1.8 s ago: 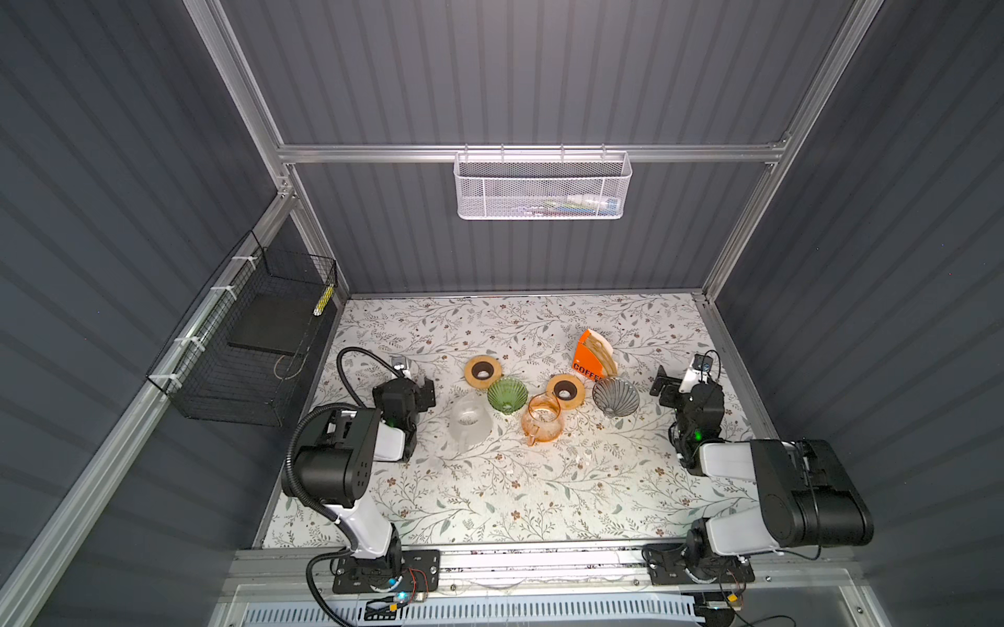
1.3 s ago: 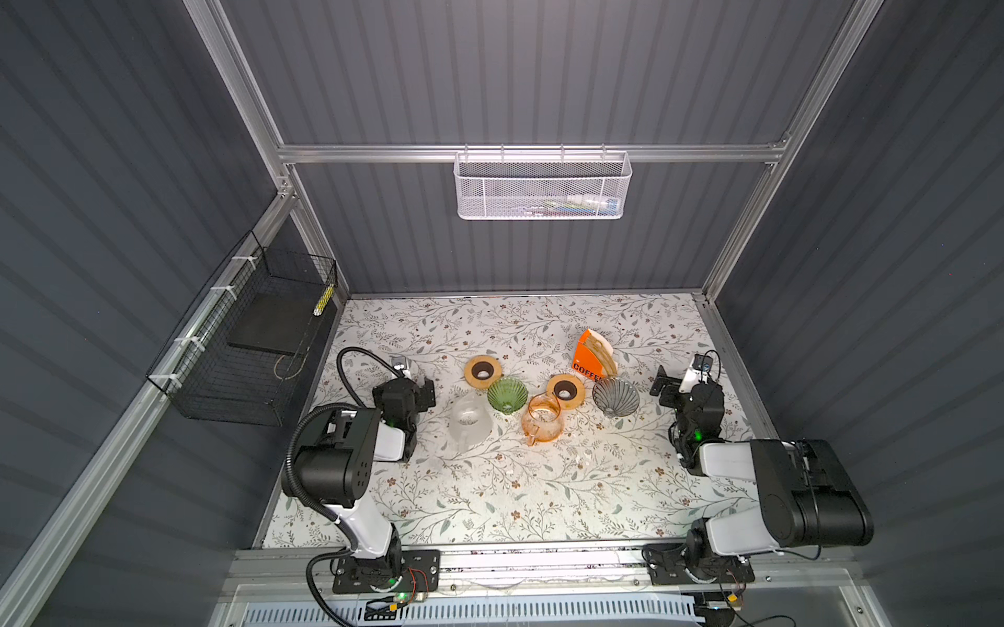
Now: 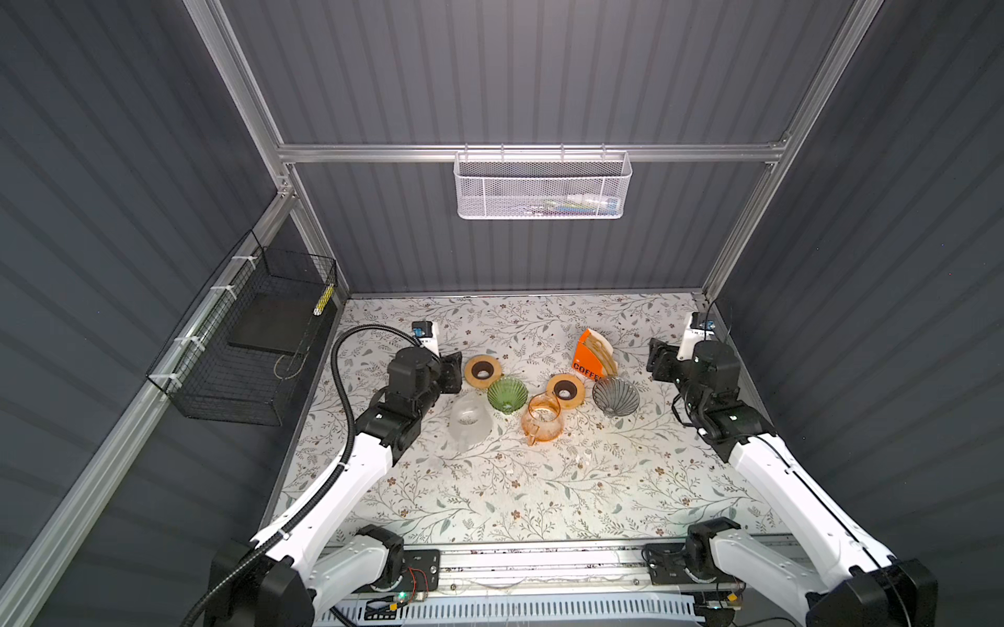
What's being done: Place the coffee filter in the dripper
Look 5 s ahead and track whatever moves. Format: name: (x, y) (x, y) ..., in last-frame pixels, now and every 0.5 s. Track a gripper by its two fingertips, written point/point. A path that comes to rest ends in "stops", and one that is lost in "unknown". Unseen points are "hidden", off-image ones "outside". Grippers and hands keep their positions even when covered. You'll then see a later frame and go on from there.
orange glass carafe: (543, 419) (543, 419) (543, 419) (543, 419) (543, 419) (543, 419) (550, 429) (558, 442) (568, 463) (572, 474) (569, 475)
robot's left gripper: (444, 356)/(461, 355) (513, 418)/(526, 423) (520, 431)/(532, 435) (527, 428)/(538, 432) (531, 433)/(539, 437) (531, 431)/(536, 434) (534, 435)/(538, 437) (548, 456)/(552, 459) (557, 478)/(561, 481) (555, 487)/(559, 490) (545, 484)/(556, 493)
robot's right gripper: (652, 341)/(681, 345) (641, 363)/(666, 365) (636, 366)/(660, 369) (634, 365)/(658, 368) (634, 365)/(658, 368) (635, 366)/(659, 369) (637, 366)/(661, 369) (641, 369)/(665, 372) stops

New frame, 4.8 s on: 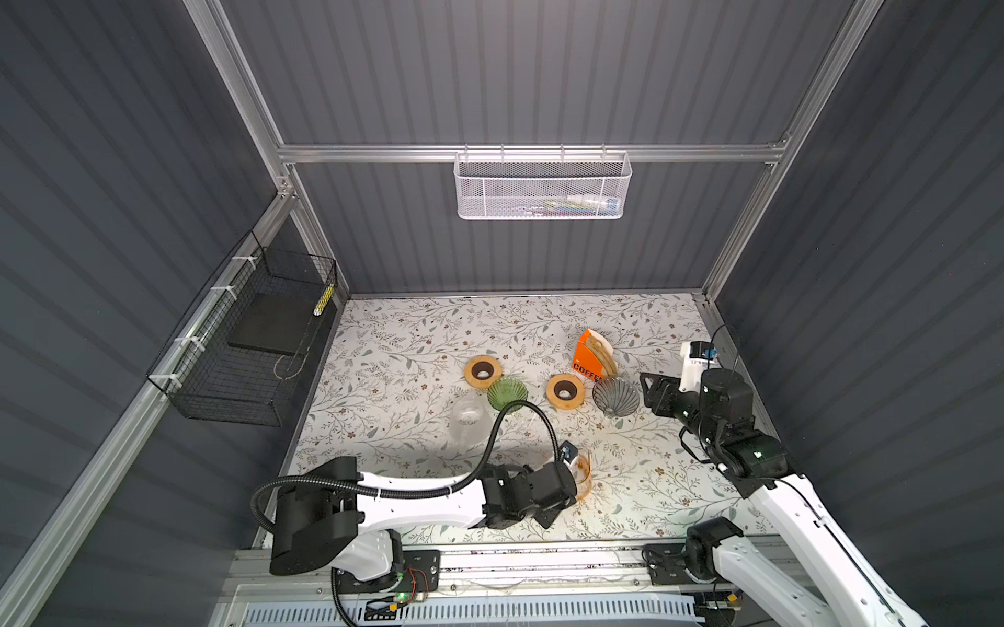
robot's left gripper: (552, 489)/(556, 492) (534, 480)/(547, 491) (516, 475)/(529, 485) (514, 435)/(533, 444) (480, 366)/(497, 364) stops
robot's right gripper: (642, 375)/(664, 379) (641, 376)/(663, 379) (626, 377)/(648, 379) (601, 363)/(624, 361) (557, 375)/(576, 371) (545, 390)/(564, 385) (544, 394)/(562, 389) stops

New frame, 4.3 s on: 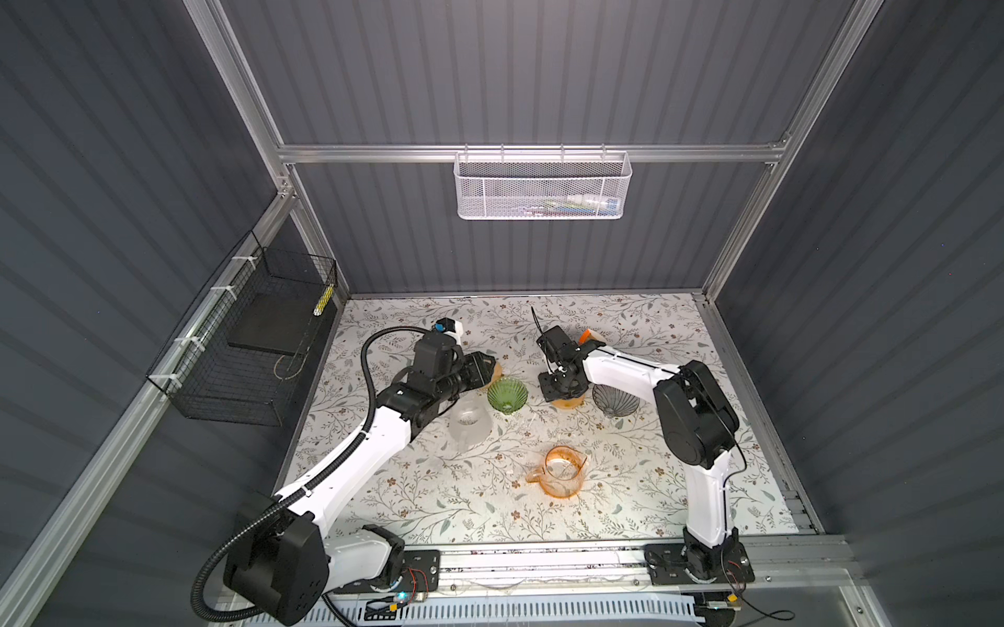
wooden ring holder: (565, 390) (567, 388) (569, 386) hidden (565, 448) (565, 460) stops
robot's right gripper: (544, 394)/(560, 390) (546, 396)/(558, 393) (546, 379)/(557, 375) (546, 391)/(559, 385) (544, 447)/(557, 439) (546, 465)/(559, 458) (545, 471)/(558, 464) (543, 472)/(556, 465) (542, 474)/(558, 465) (541, 464)/(559, 455) (583, 405)/(604, 405)

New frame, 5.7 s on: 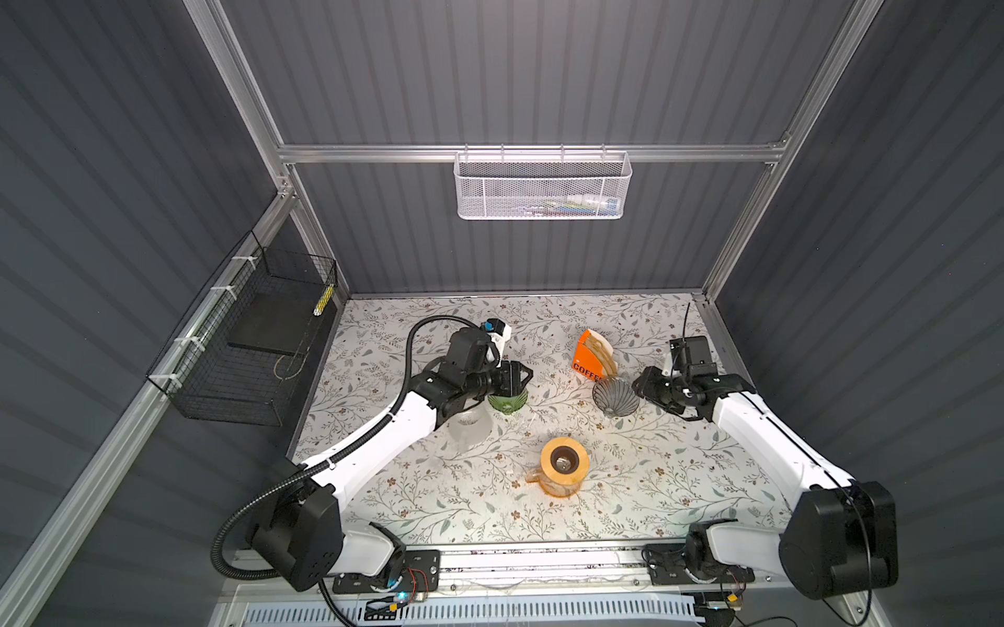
gray ribbed glass dripper: (615, 397) (615, 397) (615, 397) (613, 393) (616, 395) (602, 396) (582, 416) (567, 438) (563, 448) stops
robot's left gripper: (516, 373)/(532, 374) (519, 375)/(535, 375) (519, 374)/(535, 375) (519, 374)/(535, 375) (513, 376)/(528, 376) (501, 379)/(517, 379) (497, 380)/(513, 381) (508, 397)/(522, 399) (514, 401)/(526, 404) (524, 411)/(534, 413) (534, 439)/(542, 441)
robot's right gripper: (633, 385)/(650, 394) (626, 388)/(639, 395) (624, 396)/(633, 400) (626, 397)/(628, 398) (633, 400)/(635, 401) (618, 394)/(621, 394) (597, 411)/(599, 411) (585, 434)/(587, 433) (578, 440)/(580, 440) stops

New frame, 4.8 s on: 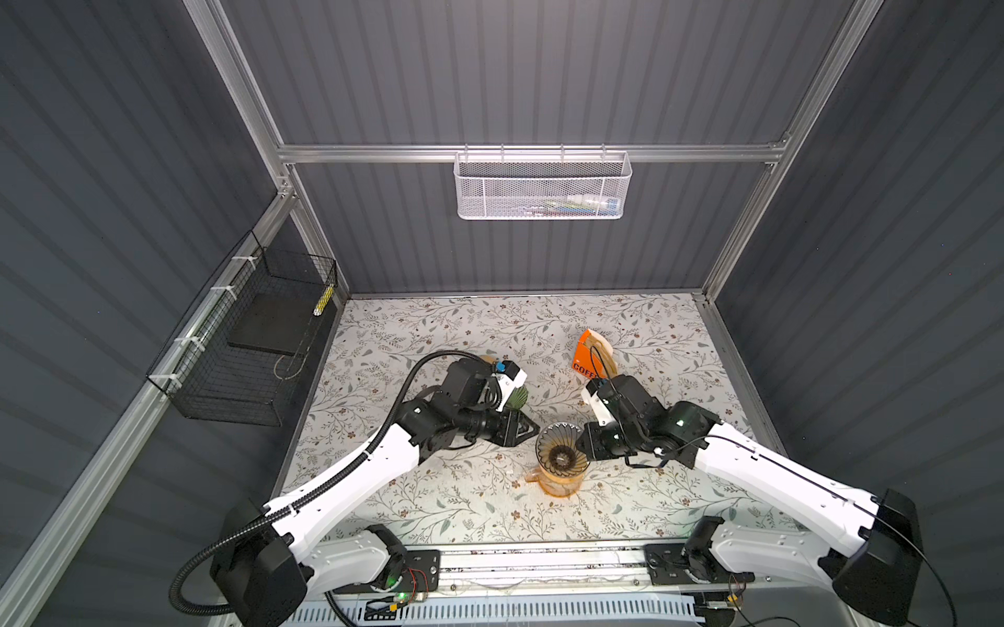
robot's left gripper: (530, 428)/(539, 431) (535, 447)/(541, 449) (539, 447)/(541, 448) (541, 445)/(542, 445) (543, 443)/(543, 443) stops

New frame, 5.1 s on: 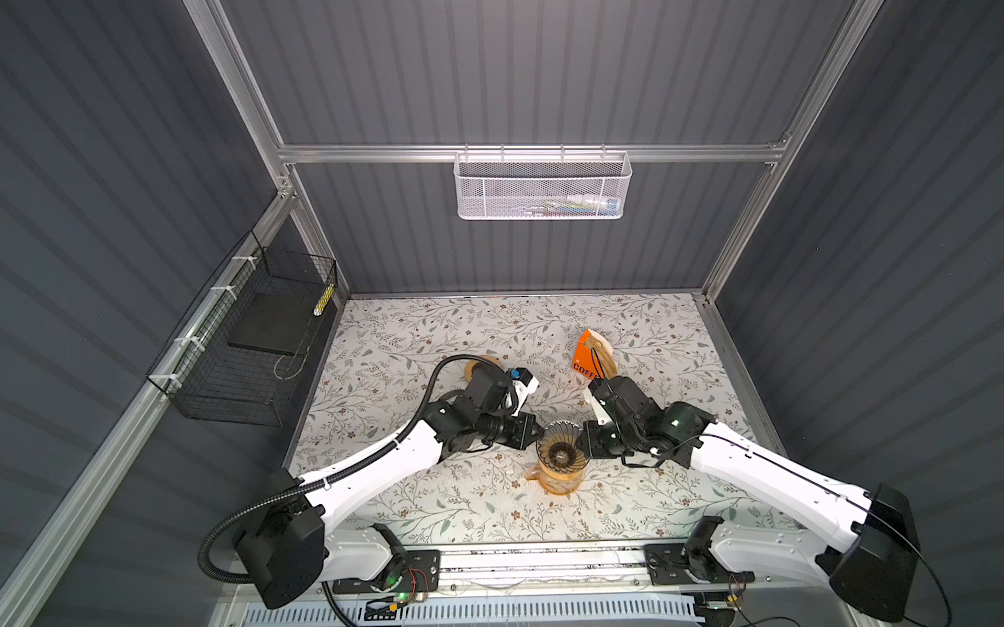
robot's left gripper: (544, 436)/(545, 436) (547, 439)/(549, 439) (546, 442)/(550, 443) (544, 438)/(549, 439) (539, 425)/(545, 426) (512, 382)/(518, 382) (521, 373)/(526, 373) stops
robot's right gripper: (578, 444)/(581, 444) (579, 447)/(588, 446) (579, 442)/(591, 442) (583, 438)/(597, 437) (595, 425)/(610, 424) (629, 398)/(637, 400) (625, 378)/(629, 380) (613, 374)/(618, 377) stops

